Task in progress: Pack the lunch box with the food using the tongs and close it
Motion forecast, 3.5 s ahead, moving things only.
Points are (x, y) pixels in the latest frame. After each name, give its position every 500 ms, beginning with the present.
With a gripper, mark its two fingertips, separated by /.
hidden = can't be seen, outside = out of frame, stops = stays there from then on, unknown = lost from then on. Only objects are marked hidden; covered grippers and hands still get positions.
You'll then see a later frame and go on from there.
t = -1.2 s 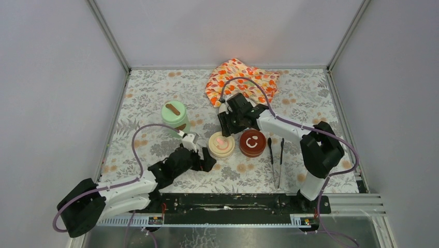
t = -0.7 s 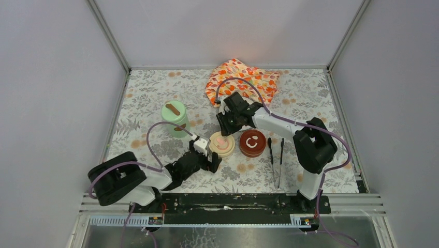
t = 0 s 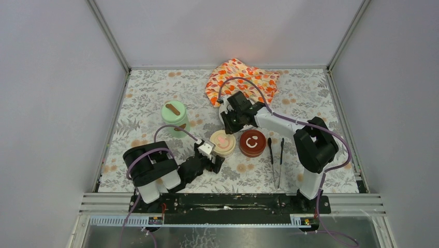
cream round container with pink-marked lid: (223, 143) (223, 142) (223, 140) (218, 136) (216, 132) (213, 129) stops
robot's left gripper: (210, 147)/(223, 155) (212, 149)/(225, 155) (211, 148)/(223, 154) (206, 146)/(219, 150) (201, 143)/(217, 146) (192, 139)/(209, 139) (189, 117)/(207, 116) (147, 101)/(170, 98)
robot's right gripper: (226, 133)/(228, 132) (233, 136)/(235, 135) (234, 141)/(236, 140) (231, 156)/(232, 156) (233, 143)/(242, 141) (249, 133)/(265, 131) (274, 122)/(296, 122) (302, 119)/(326, 123)

